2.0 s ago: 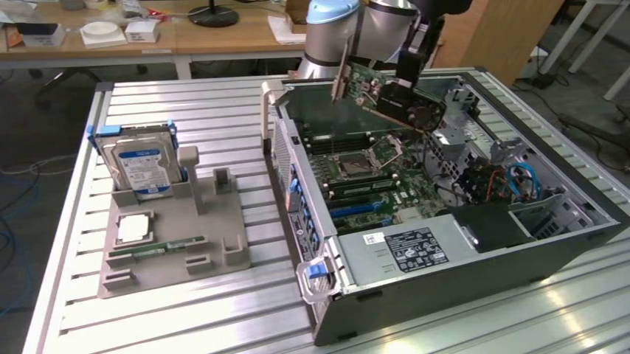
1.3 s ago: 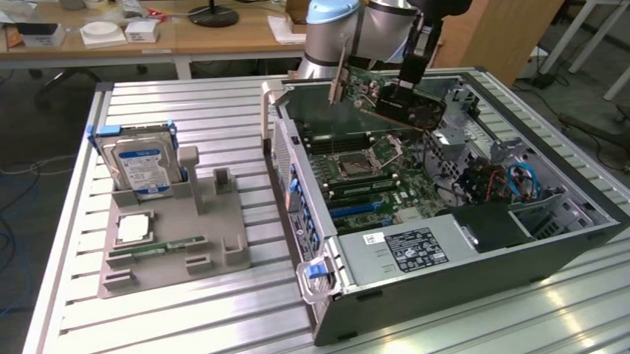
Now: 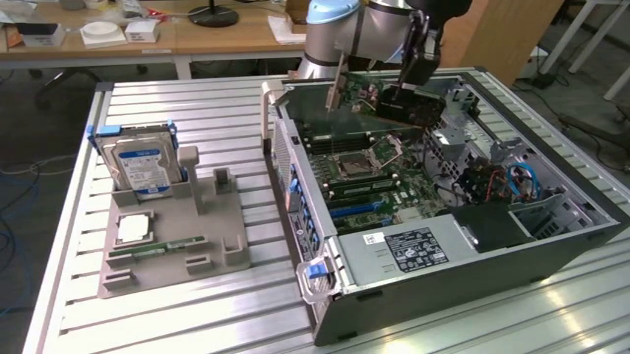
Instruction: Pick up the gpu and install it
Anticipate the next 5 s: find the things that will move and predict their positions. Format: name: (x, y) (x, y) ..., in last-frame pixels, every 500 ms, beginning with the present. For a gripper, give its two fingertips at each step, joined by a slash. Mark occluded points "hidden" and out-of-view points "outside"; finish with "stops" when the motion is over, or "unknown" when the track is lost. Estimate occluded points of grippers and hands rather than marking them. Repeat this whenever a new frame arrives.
green graphics card: (385, 98) (385, 99) (385, 99) (385, 101) (385, 103) (386, 104) (388, 106) (390, 108) (390, 111) (390, 115) (389, 120)
gripper: (400, 96)/(400, 102) (400, 96)/(401, 103) (400, 97)/(401, 103) (399, 97)/(402, 104) (398, 98)/(402, 105) (399, 99)/(403, 106) (401, 99)/(406, 106) (403, 100)/(408, 107) (404, 102)/(409, 109) (403, 106)/(408, 113) (401, 112)/(406, 118)

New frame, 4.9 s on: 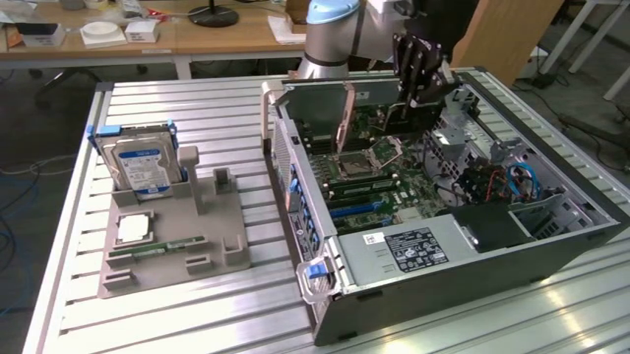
green graphics card: (389, 119) (387, 125) (385, 130) (383, 135) (378, 139) (378, 141) (378, 145) (379, 148) (378, 151) (376, 154) (377, 159)
gripper: (402, 110)/(406, 117) (400, 115)/(405, 122) (398, 120)/(403, 127) (395, 125)/(399, 132) (390, 128)/(394, 135) (389, 130)/(393, 137) (390, 135)/(394, 142) (391, 137)/(395, 145) (390, 140)/(394, 147) (389, 144)/(393, 152) (392, 150)/(396, 158)

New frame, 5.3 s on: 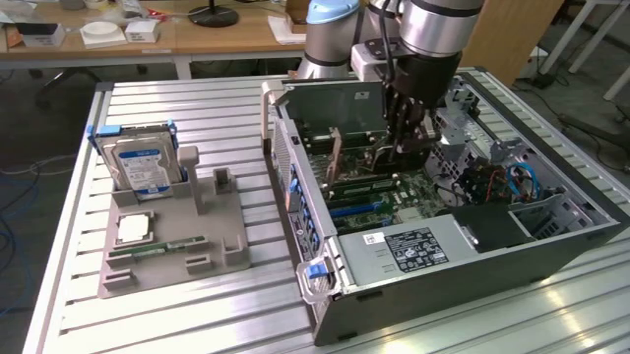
green graphics card: (377, 162) (375, 165) (373, 168) (371, 170) (369, 173) (368, 177) (366, 179) (365, 181) (364, 184) (363, 186) (361, 189)
gripper: (390, 152)/(394, 160) (387, 155)/(391, 162) (384, 157)/(388, 164) (382, 160)/(386, 168) (381, 165)/(384, 172) (379, 168)/(383, 175) (375, 170)/(379, 177) (375, 173)/(379, 180) (373, 175)/(377, 183) (371, 177)/(375, 185) (370, 180)/(374, 188)

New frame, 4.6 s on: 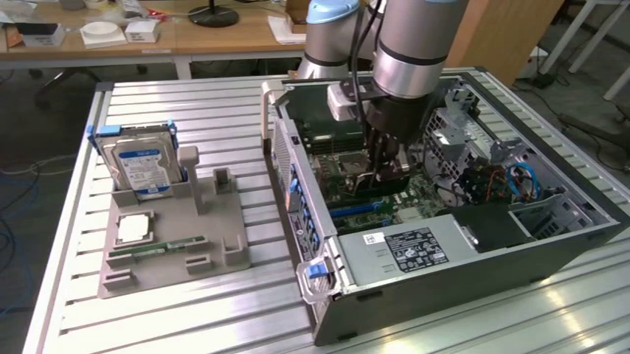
green graphics card: (362, 187) (360, 190) (359, 191) (358, 193) (357, 194) stops
gripper: (371, 178)/(375, 186) (370, 181)/(373, 189) (368, 184)/(371, 191) (367, 184)/(371, 192) (367, 185)/(370, 193) (365, 186)/(368, 194) stops

